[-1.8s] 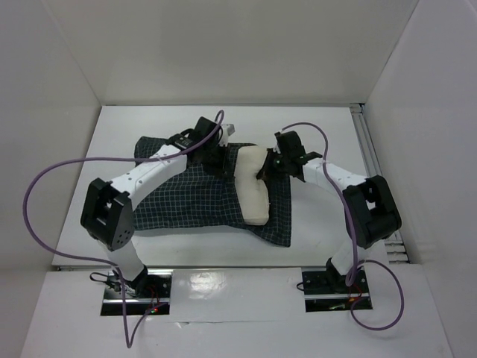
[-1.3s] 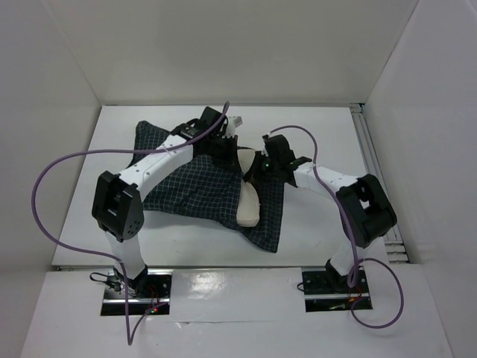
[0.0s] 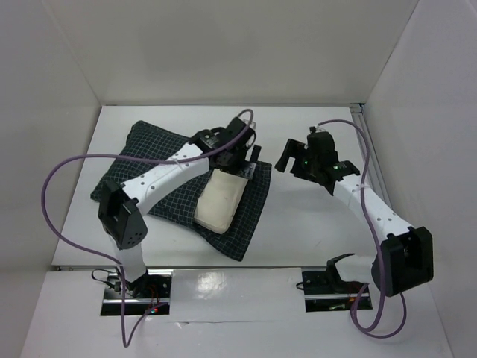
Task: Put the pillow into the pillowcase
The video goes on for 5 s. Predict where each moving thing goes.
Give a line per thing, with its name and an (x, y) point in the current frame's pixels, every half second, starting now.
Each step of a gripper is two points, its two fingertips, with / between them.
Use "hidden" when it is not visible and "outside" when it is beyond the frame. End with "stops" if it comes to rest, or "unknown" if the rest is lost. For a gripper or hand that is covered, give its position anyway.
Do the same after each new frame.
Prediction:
cream pillow: (186, 183) (186, 183) (189, 174) (192, 164) (191, 156) (190, 151) (185, 157) (184, 163) stops
dark checked pillowcase: (186, 186) (186, 186) (191, 181) (194, 172) (194, 166) (192, 163) (190, 167) stops
robot's left gripper: (224, 167)/(248, 174) (219, 187)/(240, 197) (230, 177)/(230, 177) (219, 149)/(219, 149) (218, 141)/(218, 141) (220, 136)/(220, 136) (209, 146)/(209, 146) (209, 155)/(209, 155) (205, 165)/(205, 165) (208, 172)/(208, 172) (210, 174)/(210, 174)
robot's right gripper: (276, 166)/(298, 173) (279, 172)/(301, 180) (277, 168)/(298, 175) (241, 161)/(251, 163) (224, 165)/(233, 168) (218, 164)/(228, 167) (237, 169)/(237, 169) (240, 172)/(241, 172) (250, 178)/(250, 178) (244, 159)/(244, 159) (251, 163)/(251, 163)

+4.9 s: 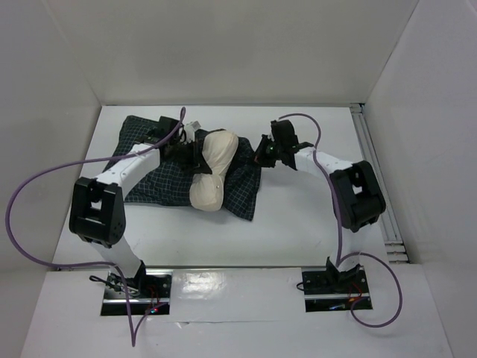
cream pillow: (183, 165) (184, 166) (188, 167) (191, 167) (192, 168) (194, 168) (192, 168) (195, 170) (196, 171) (190, 176) (180, 181)
dark checked pillowcase: (187, 168) (187, 168) (189, 168) (192, 168) (193, 168) (195, 168) (194, 168) (196, 169) (197, 171) (191, 176) (183, 182)
robot's left gripper: (210, 173)/(210, 173) (210, 176)/(210, 176) (210, 173)/(228, 174) (225, 149)/(245, 150) (236, 156)/(255, 159) (246, 163)/(246, 163) (239, 172)/(239, 172) (238, 178)/(238, 178) (241, 175)/(241, 175) (238, 170)/(238, 170) (207, 195)/(223, 201)
robot's right gripper: (250, 161)/(250, 161) (253, 172)/(253, 172) (253, 163)/(253, 163) (256, 161)/(256, 161) (258, 164)/(258, 164) (259, 165)/(259, 165) (261, 163)/(261, 163) (264, 156)/(264, 156) (266, 148)/(266, 148) (275, 157)/(285, 161) (278, 183)/(288, 187)

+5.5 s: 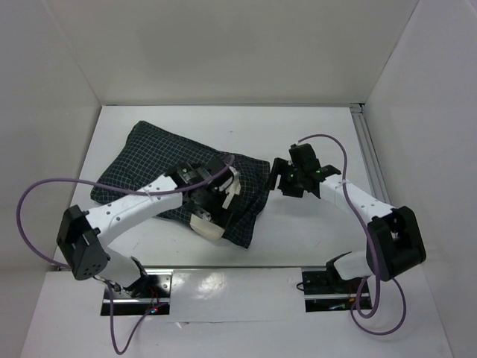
cream pillow: (180, 181) (183, 176) (185, 170) (183, 165) (183, 163) (184, 160) stops
dark checked pillowcase: (183, 182) (188, 178) (190, 172) (188, 168) (187, 168) (189, 162) stops
robot's left gripper: (203, 217)/(226, 227) (211, 226)/(211, 226) (223, 194)/(223, 194) (220, 184)/(220, 184) (219, 176)/(219, 176) (226, 184)/(226, 184) (234, 184)/(234, 184) (231, 171)/(240, 169) (221, 174)/(221, 174) (219, 178)/(219, 178) (224, 178)/(224, 178)
robot's right gripper: (265, 187)/(283, 193) (262, 189)/(281, 194) (251, 182)/(267, 186) (238, 174)/(252, 179) (240, 178)/(240, 178) (236, 177)/(236, 177) (233, 177)/(248, 176) (259, 174)/(259, 174) (241, 172)/(253, 172) (242, 179)/(242, 179) (227, 168)/(227, 168)

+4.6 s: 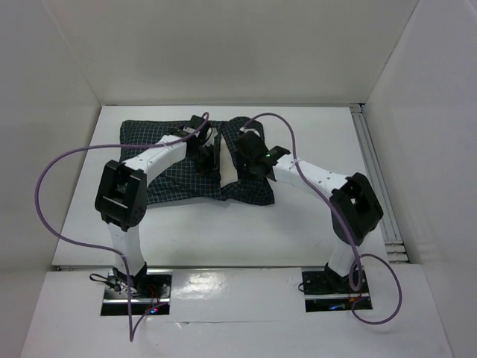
dark checked pillowcase: (193, 160) (192, 160) (193, 162) (193, 162) (193, 162) (193, 162) (192, 162) (192, 162) (192, 161) (195, 155) (200, 145)
robot's left gripper: (220, 178)/(220, 178) (223, 178)/(223, 178) (210, 171)/(216, 170) (219, 169)/(221, 168) (218, 163)/(218, 163) (154, 166)/(161, 162) (117, 220)/(128, 196) (118, 223)/(121, 200) (124, 215)/(126, 201) (121, 192)/(121, 192) (117, 176)/(117, 176)
robot's right gripper: (240, 177)/(240, 177) (225, 169)/(225, 169) (226, 173)/(236, 172) (227, 171)/(240, 170) (231, 170)/(231, 170) (221, 164)/(236, 163) (250, 154)/(274, 155) (271, 183)/(292, 189) (267, 181)/(287, 189) (264, 184)/(283, 192) (268, 166)/(268, 166)

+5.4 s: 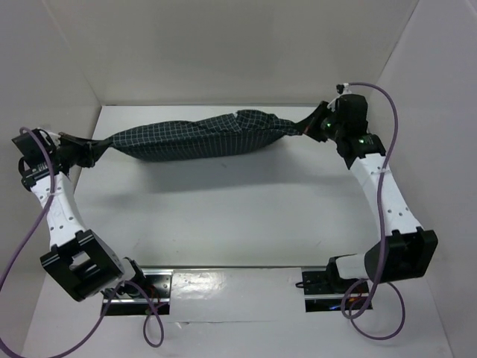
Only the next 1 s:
dark checked pillowcase: (204, 136) (209, 159) (215, 167)
robot's left gripper: (108, 142)/(108, 142) (93, 112)/(93, 112) (129, 120)/(136, 104)
robot's right gripper: (298, 125)/(298, 125) (327, 119)/(327, 119) (299, 116)/(316, 127)

